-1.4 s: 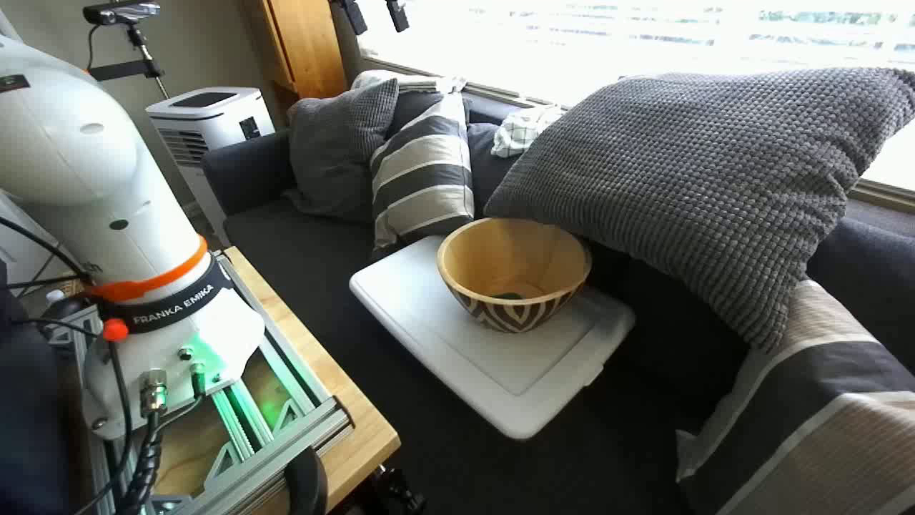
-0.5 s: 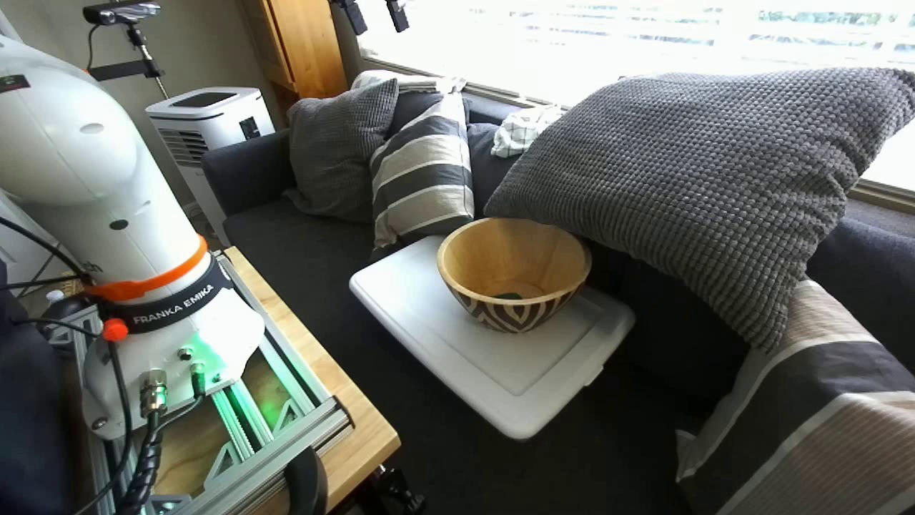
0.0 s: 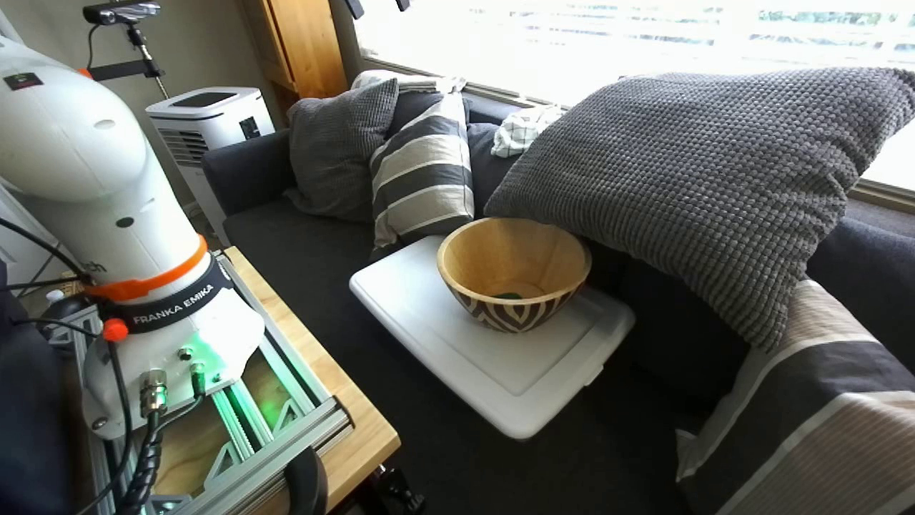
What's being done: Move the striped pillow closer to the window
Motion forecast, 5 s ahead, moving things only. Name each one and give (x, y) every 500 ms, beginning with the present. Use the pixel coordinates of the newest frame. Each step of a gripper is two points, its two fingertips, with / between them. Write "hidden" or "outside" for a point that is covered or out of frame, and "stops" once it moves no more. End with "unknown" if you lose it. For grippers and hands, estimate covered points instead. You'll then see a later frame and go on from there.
gripper: (405, 9)/(363, 17) outside (386, 11)/(347, 23) (381, 32)/(341, 35) (398, 62)/(360, 59) (398, 62)/(360, 60) (431, 70)/(398, 74) (461, 84)/(433, 92) (462, 94)/(437, 102) (459, 104)/(435, 111) (449, 115)/(431, 119)

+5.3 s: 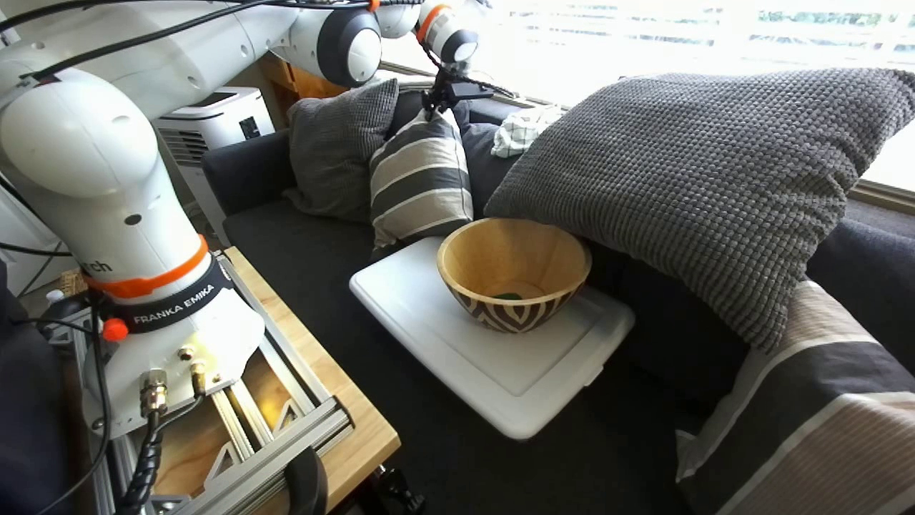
striped pillow: (420, 182) (422, 174) (428, 151) (437, 102) (442, 59) (443, 58) (440, 56) (434, 41) (426, 20) (434, 12) (448, 10)
gripper: (438, 119)/(429, 120) (437, 109)/(436, 109) (439, 69)/(438, 69) outside/(433, 0) outside outside outside outside outside outside outside

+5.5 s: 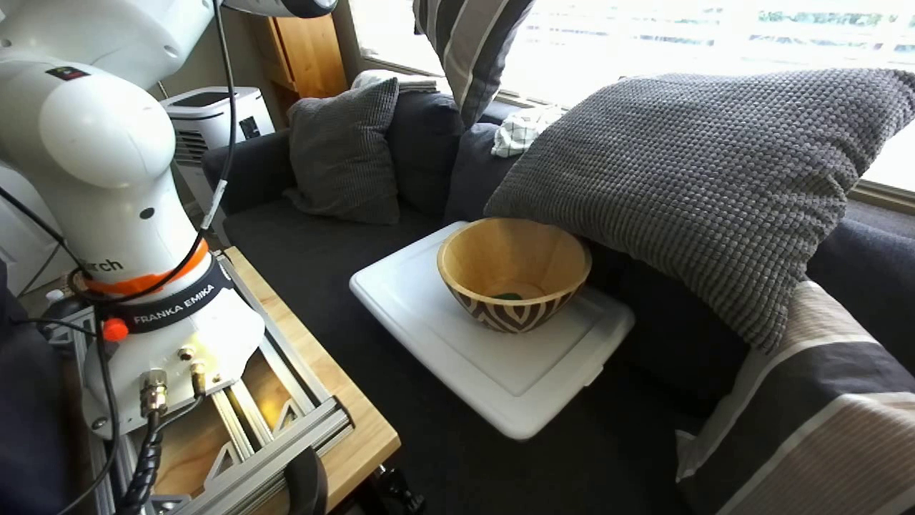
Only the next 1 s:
striped pillow: (473, 17) (465, 17) (478, 37)

